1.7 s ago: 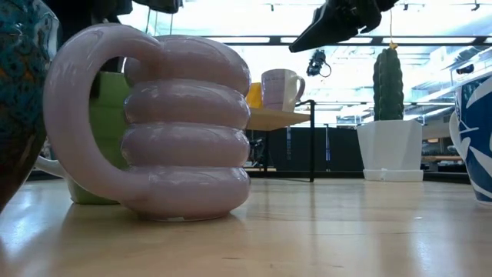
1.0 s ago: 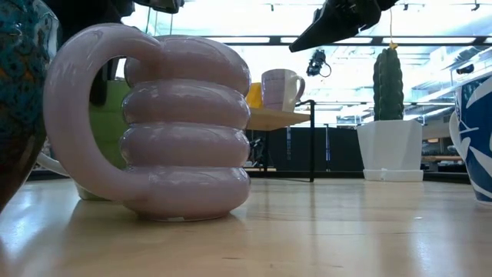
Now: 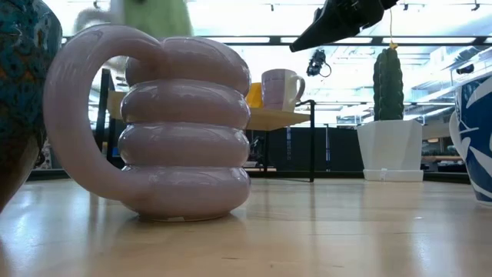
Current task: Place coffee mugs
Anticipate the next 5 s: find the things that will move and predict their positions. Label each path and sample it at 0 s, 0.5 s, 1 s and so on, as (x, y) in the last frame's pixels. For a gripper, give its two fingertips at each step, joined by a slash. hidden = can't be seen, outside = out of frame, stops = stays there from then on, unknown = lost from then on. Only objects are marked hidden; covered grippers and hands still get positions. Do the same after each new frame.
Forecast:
green and white mug: (152, 28) (180, 41) hidden hidden hidden hidden hidden hidden hidden hidden hidden
robot's left gripper: outside (190, 9)/(190, 8) (213, 69)/(213, 69) (217, 75)/(217, 75) (220, 78)/(223, 75) (226, 71)/(229, 67) (195, 51)/(194, 50) (175, 80)/(176, 77) (178, 83)/(180, 80) (192, 74)/(194, 69) (198, 68)/(198, 62)
robot's right gripper: (293, 48)/(291, 50) (295, 47)/(293, 48) (292, 42)/(291, 44) (293, 44)/(292, 46) (294, 44)/(293, 46) (295, 45)/(293, 47) (295, 45)/(293, 47) (296, 43)/(294, 45) (294, 39)/(292, 42) (297, 36)/(295, 40) (299, 34)/(296, 39)

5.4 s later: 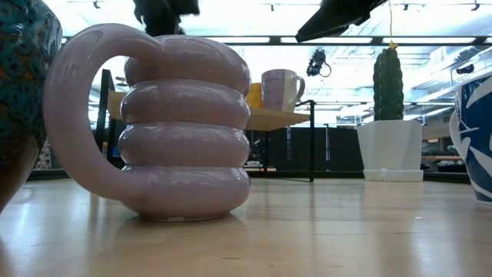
green and white mug: hidden hidden hidden hidden hidden hidden hidden hidden (232, 76) (241, 82) (238, 84)
robot's left gripper: (186, 66)/(183, 63) (209, 48)/(205, 47) (203, 67)/(198, 66) (203, 72)/(197, 70) (206, 70)/(203, 69) (207, 69)/(207, 69) (218, 57)/(218, 57) (220, 53)/(220, 53) (231, 58)/(231, 58) (238, 64)/(238, 64) (234, 66)/(234, 66)

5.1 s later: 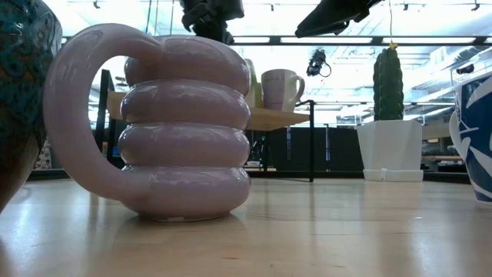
robot's left gripper: (230, 68)/(230, 68) (220, 61)/(220, 61) (215, 64)/(215, 63) (220, 63)/(217, 61) (250, 43)/(247, 42) (249, 81)/(247, 82) (228, 81)/(225, 82) (203, 80)/(201, 81) (193, 81)/(192, 82) (187, 72)/(187, 73) (174, 71)/(174, 71)
robot's right gripper: (298, 30)/(296, 35) (298, 30)/(296, 35) (298, 29)/(296, 34) (298, 29)/(296, 34) (302, 29)/(299, 34) (322, 14)/(319, 20) (322, 15)/(319, 20) (322, 15)/(319, 20) (325, 9)/(322, 15) stops

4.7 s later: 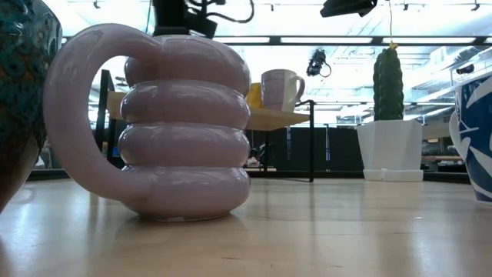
robot's left gripper: (177, 83)/(177, 84) (185, 55)/(186, 55) (224, 47)/(227, 45) (233, 65)/(238, 62) (231, 77)/(236, 74) (225, 78)/(225, 77) (213, 75)/(212, 74) (209, 75)/(208, 74) (210, 75)/(204, 72) (225, 63)/(224, 61) (230, 66)/(233, 64)

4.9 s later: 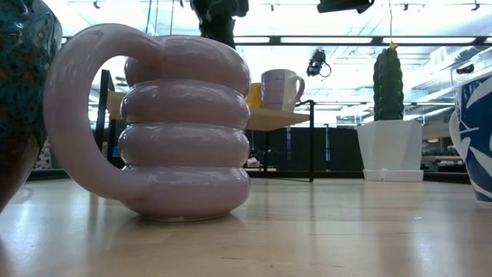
robot's left gripper: (232, 63)/(235, 61) (229, 73)/(232, 72) (225, 75)/(225, 75) (217, 68)/(217, 68) (211, 58)/(211, 58) (216, 59)/(215, 59) (217, 73)/(217, 72) (223, 70)/(223, 70) (224, 79)/(224, 79) stops
robot's right gripper: (321, 4)/(318, 10) (320, 2)/(317, 8) (320, 2)/(317, 8) (320, 2)/(318, 9) (321, 4)/(319, 10) (326, 13)/(323, 19) (323, 9)/(321, 15) (321, 5)/(319, 11) stops

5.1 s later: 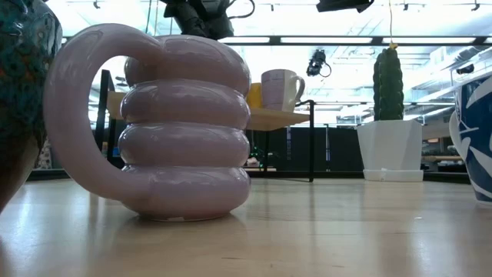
blue mug with white leaf pattern: (489, 137) (489, 137) (489, 137) (489, 137) (489, 137) (488, 138) (486, 139) (485, 140) (451, 137) (404, 119) (337, 82)
robot's left gripper: (224, 79)/(223, 78) (224, 73)/(220, 72) (216, 39)/(211, 33) (172, 26)/(165, 17) (138, 39)/(126, 29) (165, 56)/(156, 54) (187, 62)/(181, 63) (191, 63)/(185, 64) (190, 64)/(184, 65) (189, 64)/(183, 65) (188, 47)/(182, 46)
robot's right gripper: (320, 3)/(318, 9) (320, 2)/(317, 8) (322, 0)/(318, 7) (330, 11)/(325, 20) (313, 25)/(306, 35) (398, 50)/(390, 62) (488, 48)/(480, 65) (486, 86)/(479, 95) (485, 114)/(482, 115) (432, 107)/(430, 108) (347, 50)/(346, 51)

